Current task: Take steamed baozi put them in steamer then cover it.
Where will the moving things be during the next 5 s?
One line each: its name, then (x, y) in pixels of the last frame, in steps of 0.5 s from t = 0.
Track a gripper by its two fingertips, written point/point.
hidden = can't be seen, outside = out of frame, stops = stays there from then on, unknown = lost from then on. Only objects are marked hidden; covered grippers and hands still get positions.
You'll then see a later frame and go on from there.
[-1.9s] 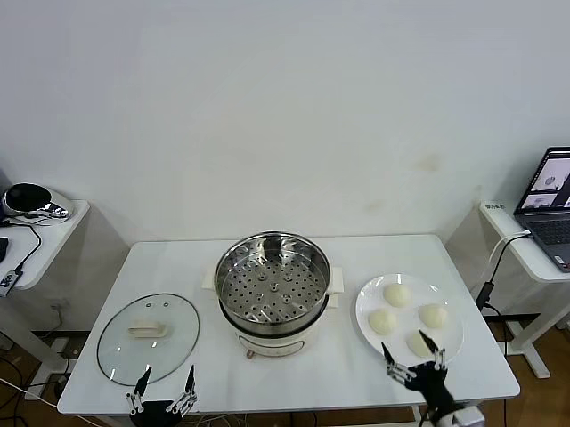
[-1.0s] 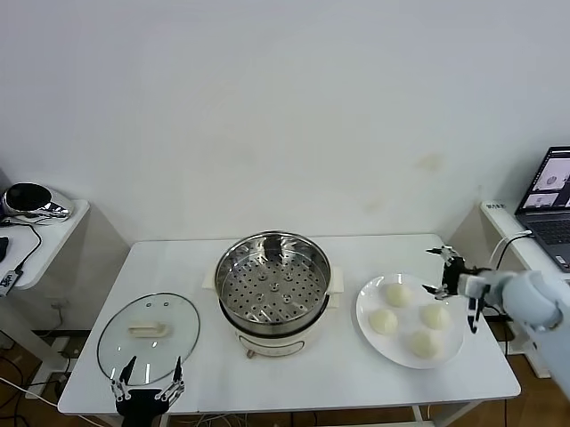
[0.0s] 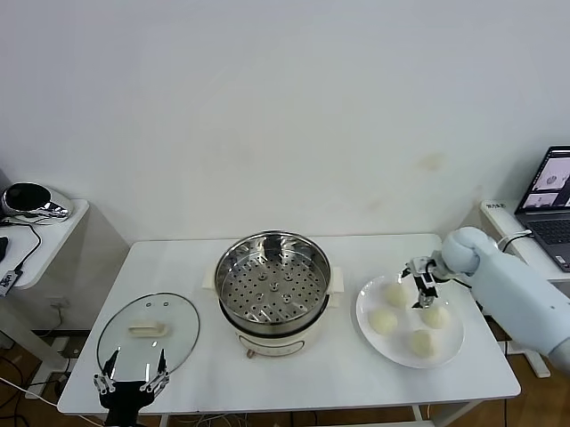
white baozi: (397, 294) (397, 294) (397, 291) (386, 264) (342, 233) (286, 236) (279, 247) (272, 258) stops
robot's left gripper: (118, 352)/(164, 350) (115, 352)/(161, 350) (116, 350)/(162, 349) (122, 352)/(167, 351) (126, 351)/(171, 350) (124, 352)/(169, 350) (122, 350)/(167, 349) (121, 351)/(166, 349) (122, 344)/(168, 343) (122, 337)/(167, 337) (119, 339)/(164, 339)
robot's right gripper: (404, 281)/(413, 309) (400, 282)/(408, 307) (400, 287)/(406, 304) (392, 248)/(399, 266) (327, 216)/(338, 236) (275, 236)/(292, 250) (267, 252)/(286, 261) (259, 248)/(288, 259) (286, 219)/(310, 244) (362, 242)/(375, 275) (390, 282)/(401, 315)

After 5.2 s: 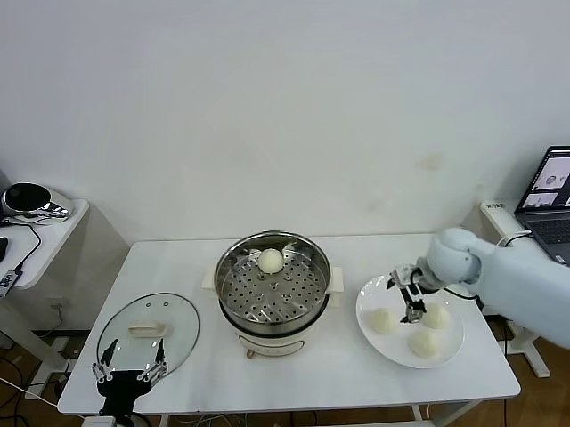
white baozi: (383, 321) (383, 321) (382, 320) (386, 300) (357, 246) (298, 249) (255, 267) (243, 284) stops
robot's left gripper: (118, 340)/(162, 340) (114, 341)/(160, 341) (114, 340)/(160, 340) (117, 338)/(162, 338) (119, 333)/(164, 333) (116, 333)/(161, 333) (114, 332)/(160, 331) (113, 333)/(159, 332) (113, 328)/(159, 328) (114, 329)/(160, 330) (118, 334)/(164, 336)
robot's right gripper: (392, 293)/(403, 325) (384, 305)/(395, 336) (380, 310)/(388, 332) (387, 292)/(394, 313) (356, 227)/(363, 250) (283, 235)/(289, 258) (252, 264)/(257, 287) (244, 270)/(250, 298) (283, 239)/(294, 270) (376, 261)/(392, 295) (420, 307)/(438, 340)

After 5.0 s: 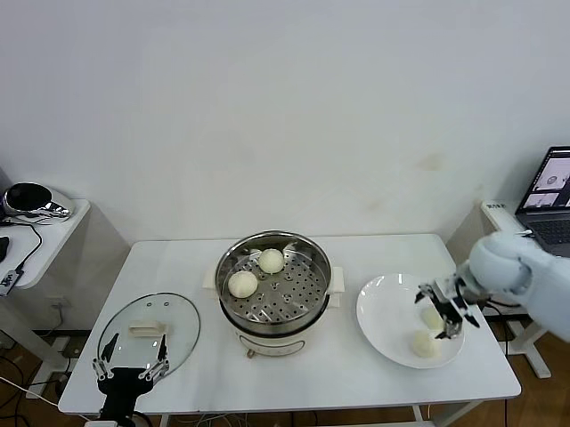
white baozi: (423, 343) (423, 343) (424, 343) (427, 339) (411, 288) (337, 239) (282, 273) (273, 297) (273, 304) stops
robot's left gripper: (118, 334)/(164, 336) (115, 337)/(162, 338) (113, 336)/(160, 337) (113, 337)/(160, 338) (113, 336)/(160, 337) (107, 332)/(155, 332) (102, 329)/(151, 329) (102, 330)/(152, 329) (103, 328)/(153, 328) (109, 323)/(158, 324) (117, 324)/(164, 325)
robot's right gripper: (420, 307)/(438, 340) (424, 325)/(440, 358) (423, 328)/(435, 356) (425, 332)/(434, 352) (409, 276)/(417, 297) (332, 232)/(343, 252) (272, 268)/(291, 283) (267, 295)/(289, 302) (261, 289)/(297, 298) (321, 256)/(352, 279) (403, 266)/(422, 296)

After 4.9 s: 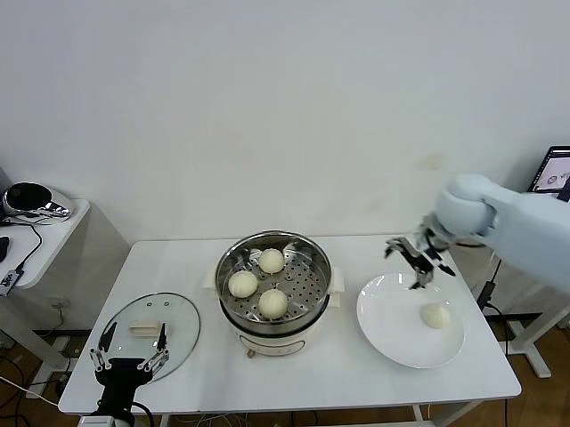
white baozi: (435, 316) (435, 316) (435, 316) (436, 316) (439, 311) (391, 265) (335, 240) (308, 259) (299, 274) (301, 277) (302, 278)
robot's right gripper: (391, 260)/(412, 290) (432, 286)/(446, 317) (439, 299)/(449, 329) (437, 304)/(444, 329) (440, 304)/(446, 323) (408, 252)/(413, 273) (337, 227)/(341, 249) (304, 250)/(307, 271) (302, 266)/(304, 287) (306, 264)/(308, 288) (306, 248)/(306, 281)

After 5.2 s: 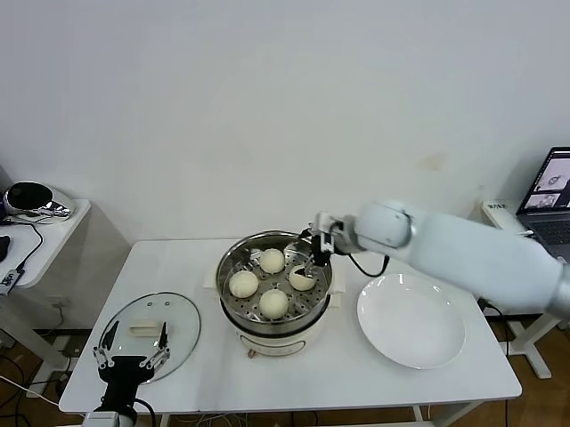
glass lid with cream handle: (149, 338) (149, 338) (149, 338) (149, 338) (149, 338) (149, 338) (146, 335) (131, 329) (128, 304) (167, 285) (226, 279)
robot's left gripper: (119, 322)/(165, 324) (122, 330)/(168, 332) (109, 332)/(150, 345) (121, 323)/(136, 345) (134, 305)/(140, 328) (141, 295)/(145, 317) (147, 301)/(149, 312) (139, 300)/(140, 302) (107, 276)/(108, 278) (152, 247)/(153, 250) (222, 235)/(223, 237)
robot's right gripper: (302, 241)/(298, 274) (312, 222)/(290, 252) (419, 243)/(382, 254) (525, 298)/(479, 293) (560, 327)/(511, 315) (562, 337)/(513, 323) (555, 339)/(506, 326) (547, 330)/(498, 318) (522, 321)/(475, 313) (503, 318)/(457, 312) (491, 315)/(446, 310)

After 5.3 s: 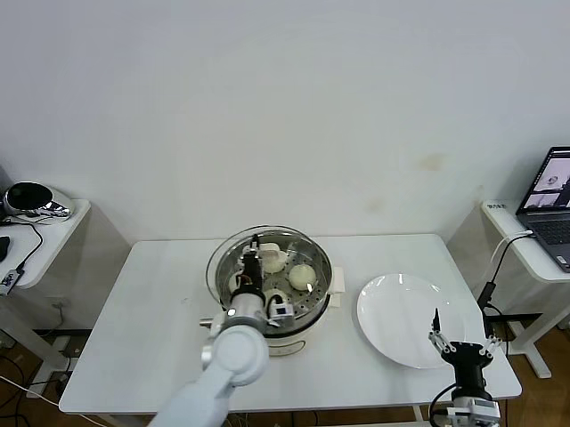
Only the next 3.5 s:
robot's left gripper: (254, 235)/(255, 237) (270, 237)/(270, 240) (272, 242)/(272, 244) (274, 243)/(274, 245) (278, 242)/(278, 249) (272, 242)/(276, 265) (204, 268)/(234, 291) (162, 336)/(204, 343)
robot's right gripper: (488, 316)/(444, 311) (486, 317)/(442, 313) (483, 317)/(439, 313) (482, 317)/(438, 313) (481, 318)/(437, 314) (479, 321)/(435, 317) (473, 322)/(430, 320) (446, 340)/(406, 342)

